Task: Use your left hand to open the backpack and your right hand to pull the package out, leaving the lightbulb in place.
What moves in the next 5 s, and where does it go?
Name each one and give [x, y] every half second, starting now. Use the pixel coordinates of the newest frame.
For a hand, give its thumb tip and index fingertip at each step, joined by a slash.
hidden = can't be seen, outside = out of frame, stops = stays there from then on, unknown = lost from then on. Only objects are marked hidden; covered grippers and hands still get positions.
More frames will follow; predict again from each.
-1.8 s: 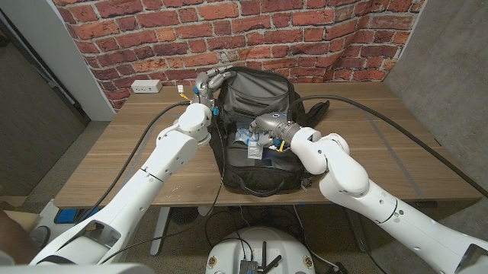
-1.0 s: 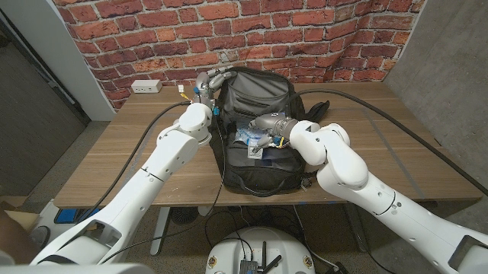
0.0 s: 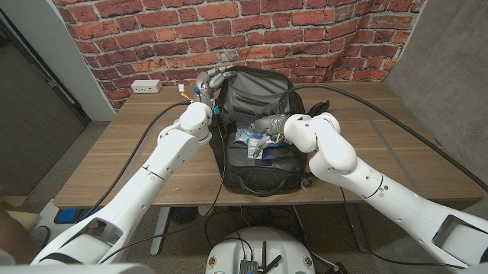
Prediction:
small white box: [255, 149] [255, 150] [256, 150] [256, 152] [257, 153] [258, 151] [257, 148] [258, 146] [259, 146] [263, 144] [268, 142]
right robot hand: [254, 157]/[250, 129] [255, 155]/[251, 134] [256, 153]/[251, 137] [259, 152]/[253, 138] [261, 150]/[254, 138] [261, 149]/[254, 136] [261, 146]/[253, 134] [262, 145]/[254, 132] [265, 144]/[256, 131] [269, 143]/[260, 130] [274, 141]/[267, 128]

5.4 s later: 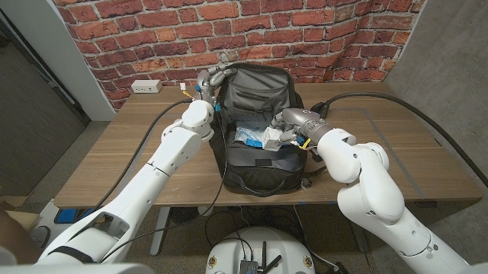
small white box: [272, 139] [277, 138] [285, 136] [299, 133] [312, 132] [320, 130] [329, 128] [333, 125] [335, 123] [334, 120] [332, 117]
left robot hand: [236, 71]/[232, 64] [236, 71]/[232, 64] [237, 71]/[233, 65] [239, 72]/[235, 66] [239, 73]/[236, 67] [239, 76]/[236, 69] [239, 78]/[236, 71] [237, 81]/[234, 74] [233, 80]/[231, 73] [229, 78]/[228, 71] [225, 78]/[227, 69]
right robot hand: [280, 139]/[271, 126] [286, 136]/[277, 124] [295, 134]/[285, 122] [308, 132]/[298, 119] [321, 129]/[311, 117] [329, 128]/[320, 116] [338, 126]/[329, 115] [343, 124]/[334, 112] [345, 121]/[336, 110] [344, 118]/[335, 107] [342, 115]/[333, 104]

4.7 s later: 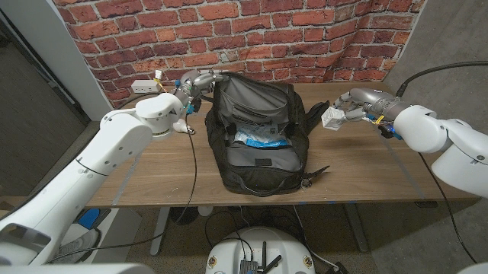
small white box: [333, 119] [332, 116] [330, 116] [332, 116] [334, 117] [337, 119] [339, 121] [339, 122] [339, 123] [338, 126] [338, 128]
left robot hand: [227, 78]/[226, 71] [223, 78]/[227, 68] [226, 78]/[230, 67] [226, 78]/[230, 66] [225, 75]/[228, 65] [224, 70]/[223, 63] [220, 71]/[219, 65] [217, 75]/[213, 70] [210, 78]/[207, 75] [206, 81]/[202, 78] [203, 83]/[199, 80]
right robot hand: [343, 116]/[334, 106] [342, 114]/[332, 104] [340, 114]/[332, 103] [342, 114]/[333, 103] [344, 115]/[335, 104] [346, 117]/[338, 106] [348, 118]/[339, 108] [348, 119]/[339, 109] [347, 119]/[339, 111] [346, 122]/[337, 114] [345, 124]/[336, 116]

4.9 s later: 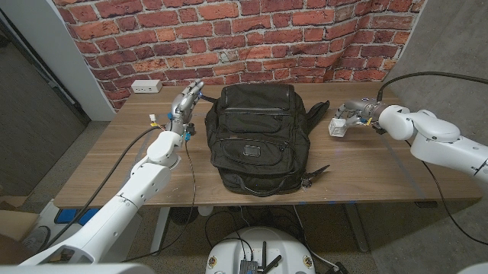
left robot hand: [203, 83]/[199, 80] [202, 85]/[198, 82] [202, 87]/[198, 84] [203, 89]/[199, 86] [203, 90]/[200, 87] [204, 90]/[200, 87] [204, 90]/[201, 87] [203, 91]/[199, 88] [202, 92]/[198, 89] [199, 93]/[195, 90] [194, 91]/[191, 88]
right robot hand: [345, 123]/[336, 116] [344, 126]/[335, 118] [342, 129]/[334, 120] [341, 131]/[333, 121] [339, 133]/[331, 122] [336, 136]/[329, 119] [332, 138]/[328, 116] [331, 136]/[327, 113] [329, 129]/[329, 109] [326, 121]/[330, 104] [323, 112]/[329, 99]

